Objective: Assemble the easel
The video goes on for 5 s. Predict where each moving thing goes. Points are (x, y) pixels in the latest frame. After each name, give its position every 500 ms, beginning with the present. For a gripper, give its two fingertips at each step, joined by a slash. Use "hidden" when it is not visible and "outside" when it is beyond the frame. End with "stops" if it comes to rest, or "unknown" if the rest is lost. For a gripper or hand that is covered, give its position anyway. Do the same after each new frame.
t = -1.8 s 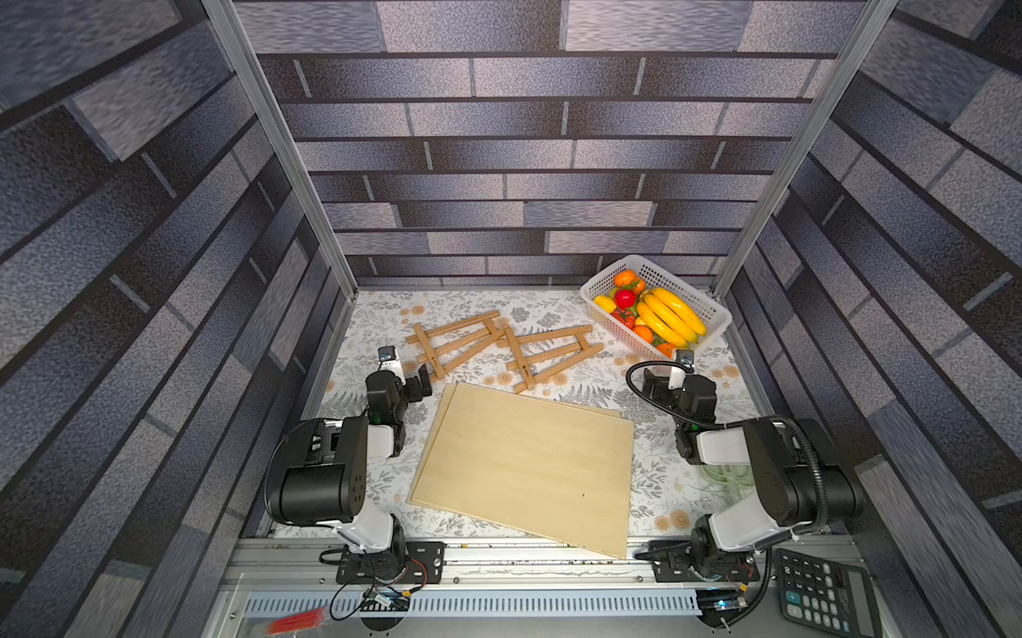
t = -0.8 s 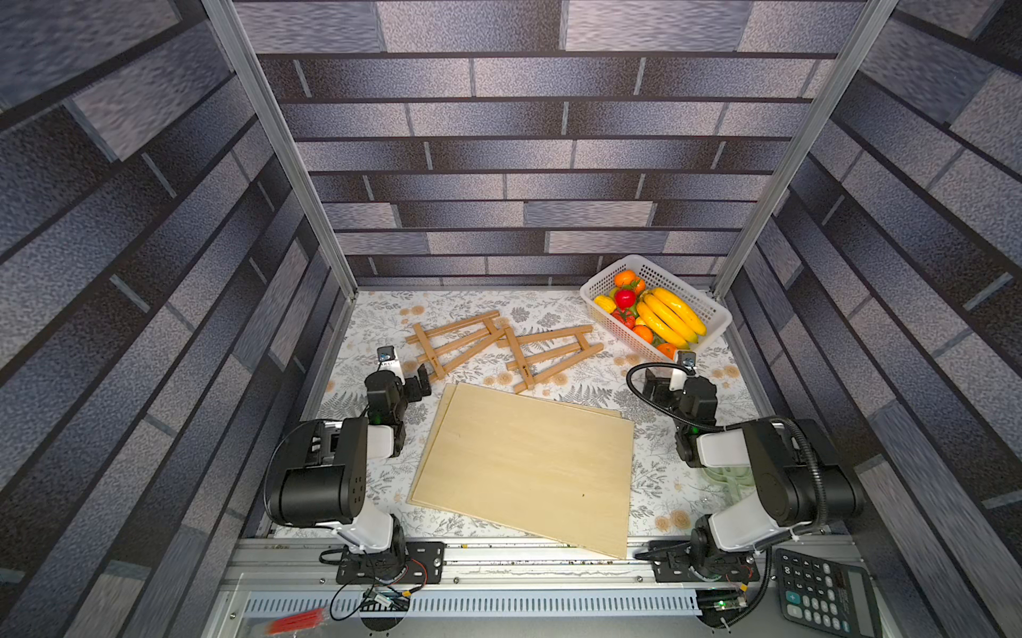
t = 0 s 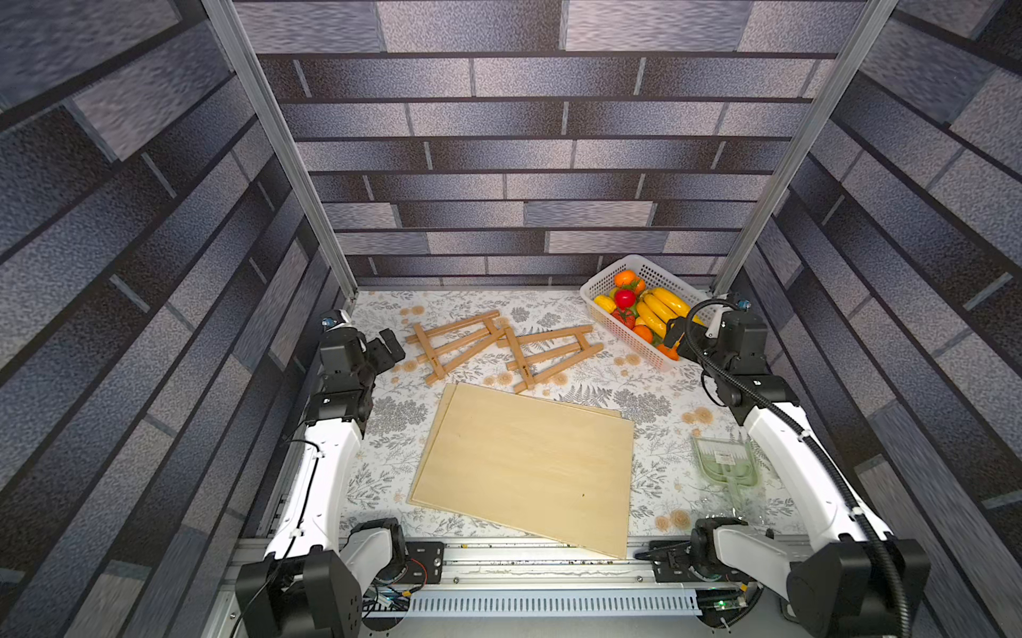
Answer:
small wooden easel: (457, 341) (457, 341) (457, 341) (457, 341) (450, 344) (431, 326) (428, 308) (439, 306) (440, 304) (425, 308) (416, 317)
robot's left gripper: (354, 354)/(392, 334) (398, 370)/(435, 353) (416, 363)/(445, 355) (425, 371)/(442, 366) (423, 370)/(430, 367) (411, 362)/(417, 356) (430, 359)/(432, 352) (444, 356)/(446, 348) (450, 355)/(452, 347) (440, 354)/(441, 346) (427, 377)/(429, 369)
robot's right gripper: (670, 322)/(707, 338) (606, 331)/(638, 349) (573, 329)/(605, 345) (567, 330)/(598, 346) (563, 333)/(594, 349) (551, 326)/(579, 343) (498, 319)/(522, 329) (455, 326)/(476, 333) (447, 329)/(468, 336) (451, 309)/(474, 316) (459, 322)/(482, 330)

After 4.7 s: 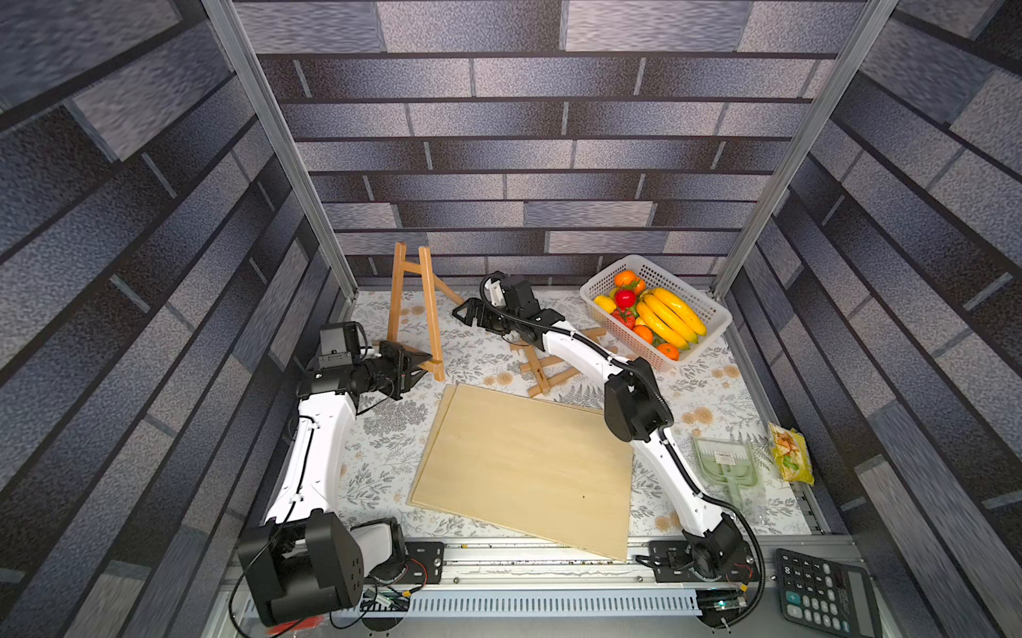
robot's left gripper: (431, 366)/(431, 358) (426, 378)/(429, 370) (435, 363)/(438, 355) (439, 362)/(442, 356) (430, 362)/(432, 356) (426, 370)/(433, 352) (417, 370)/(427, 341) (429, 378)/(458, 358) (430, 433)/(466, 420) stops
robot's right gripper: (456, 309)/(479, 317) (465, 320)/(487, 330) (474, 306)/(493, 319) (480, 304)/(499, 315) (487, 299)/(508, 308) (490, 309)/(512, 318) (493, 306)/(516, 313) (531, 324)/(560, 330) (597, 454)/(633, 471) (613, 469)/(645, 491) (607, 465)/(632, 485)

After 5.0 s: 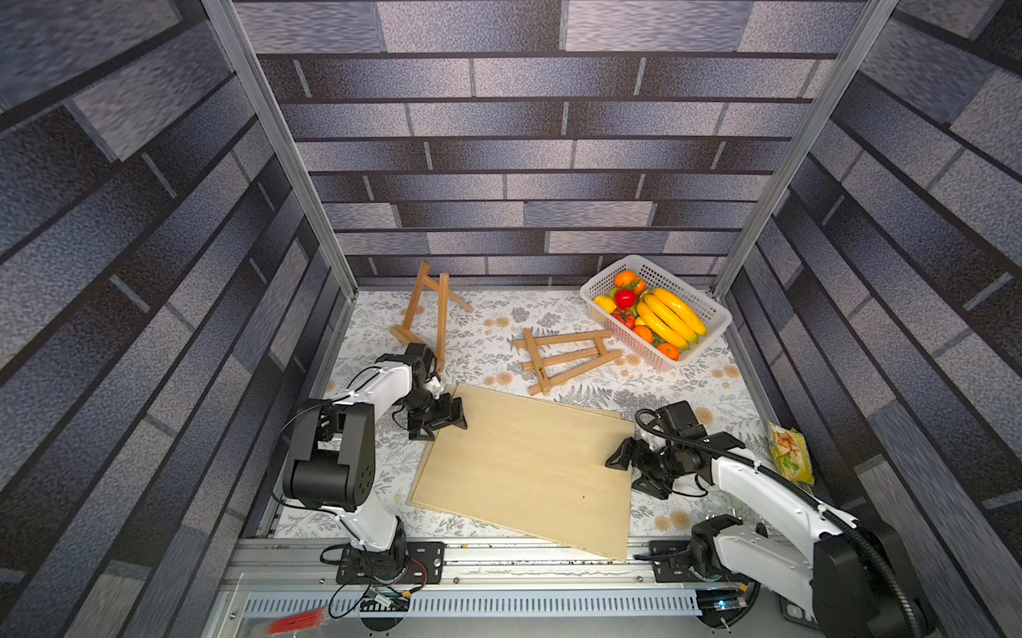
light plywood board: (529, 466) (529, 466) (532, 463) (536, 457) (542, 456) (543, 457) (538, 453) (531, 441) (526, 421) (520, 404) (516, 404)
robot's left gripper: (435, 438)/(466, 428) (437, 440)/(469, 431) (438, 440)/(469, 432) (443, 439)/(473, 431) (445, 438)/(476, 422) (447, 432)/(470, 408) (447, 427)/(463, 405) (438, 409)/(445, 394) (423, 387)/(427, 374) (417, 363)/(418, 349) (399, 377)/(396, 348)
robot's right gripper: (607, 465)/(632, 485) (608, 466)/(628, 483) (616, 458)/(629, 471) (603, 444)/(608, 456) (612, 444)/(613, 446) (613, 450)/(614, 451) (606, 444)/(607, 445) (600, 435)/(601, 435) (596, 419)/(596, 419) (588, 406)/(588, 405) (587, 409)/(587, 408)

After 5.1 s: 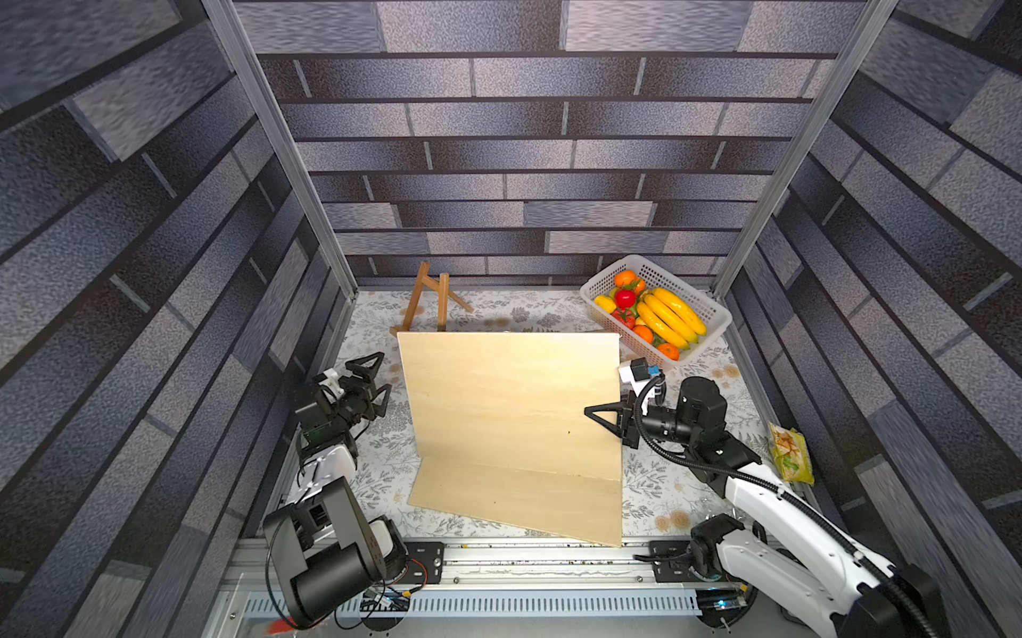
robot's left gripper: (390, 384)/(383, 354) (386, 331)/(401, 296) (404, 385)/(432, 339) (441, 398)/(451, 346) (455, 391)/(461, 344) (454, 388)/(456, 358) (447, 393)/(447, 377) (443, 415)/(443, 406) (430, 415)/(429, 405) (428, 408)/(426, 396) (427, 401)/(426, 391)
robot's right gripper: (587, 410)/(587, 408) (592, 415)/(593, 413) (603, 428)/(604, 426) (602, 430)/(603, 427) (601, 431)/(601, 427) (585, 423)/(586, 420) (582, 430)/(586, 418) (580, 440)/(585, 424) (571, 427)/(572, 422) (566, 420)/(568, 413) (545, 415)/(547, 403)

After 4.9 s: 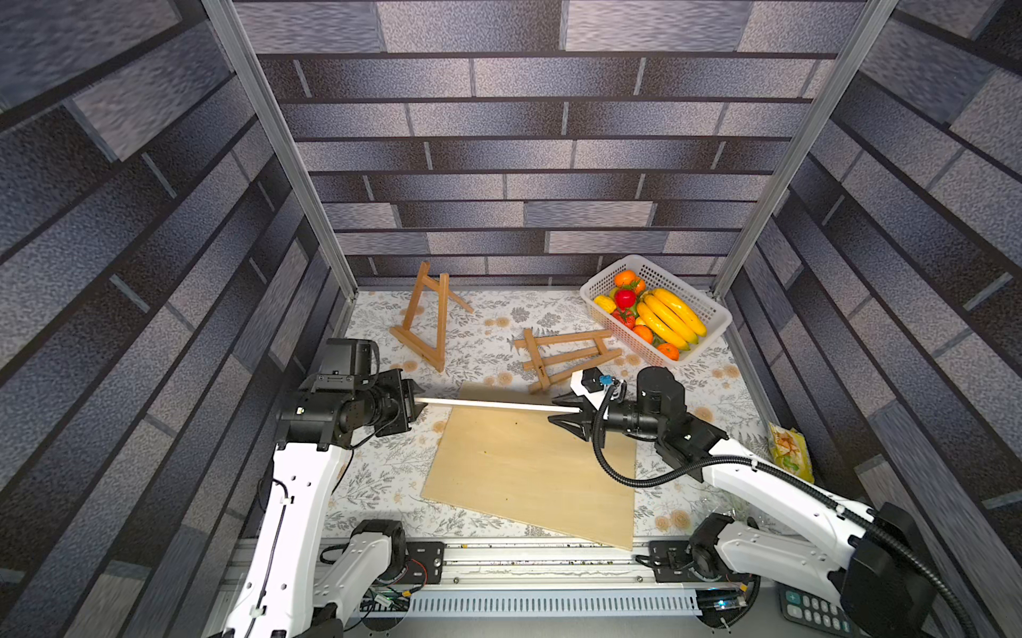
light plywood board: (498, 407) (488, 413) (471, 423) (462, 427) (463, 431) (461, 425) (460, 416) stops
robot's left gripper: (427, 404)/(426, 393) (433, 406)/(424, 363) (398, 388)/(405, 333) (428, 345)/(477, 322) (354, 391)/(377, 339) (344, 418)/(332, 364) (378, 425)/(371, 371) (379, 426)/(365, 375) (390, 433)/(377, 384) (399, 399)/(393, 353) (399, 413)/(403, 375)

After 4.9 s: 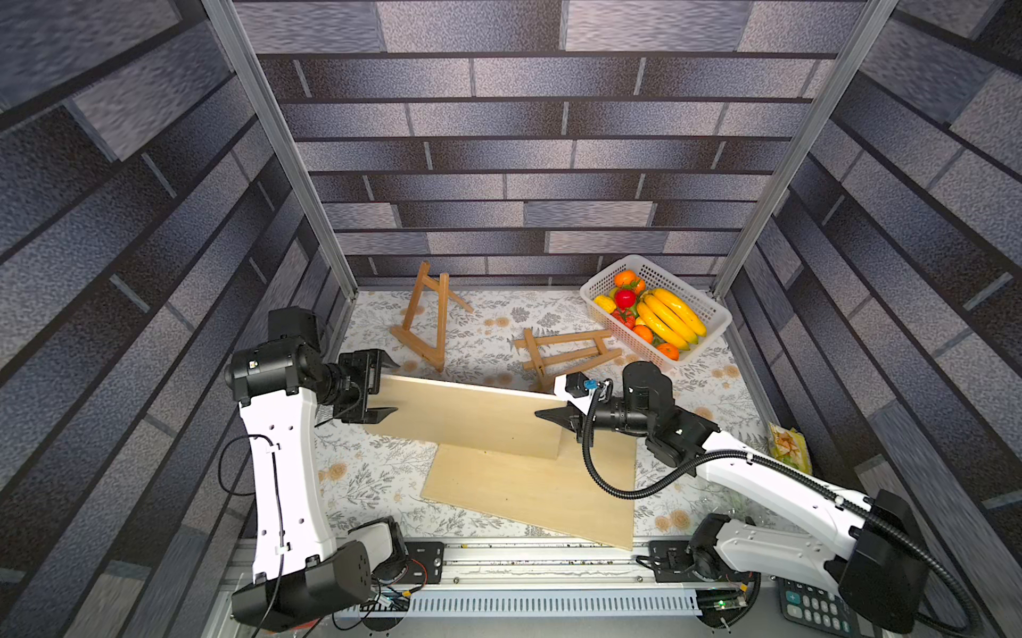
light plywood board: (462, 415) (462, 413) (463, 413) (468, 403) (469, 375) (461, 350) (455, 340) (450, 337) (440, 325) (432, 315) (426, 308)
robot's left gripper: (395, 408)/(399, 369) (419, 400)/(424, 377) (422, 388)/(423, 377) (417, 387)/(418, 376) (410, 354)/(411, 343) (404, 319)/(405, 309) (400, 315)/(401, 305) (402, 314)/(403, 302) (407, 303)/(401, 255) (392, 306)/(381, 257) (382, 321)/(367, 272)
robot's right gripper: (537, 412)/(537, 408) (536, 412)/(536, 408) (535, 412)/(535, 408) (533, 411)/(534, 407) (527, 385)/(527, 381) (514, 359)/(515, 356) (503, 353)/(504, 349) (498, 352)/(500, 348) (497, 346)/(499, 343) (489, 334)/(491, 331) (484, 316)/(486, 314)

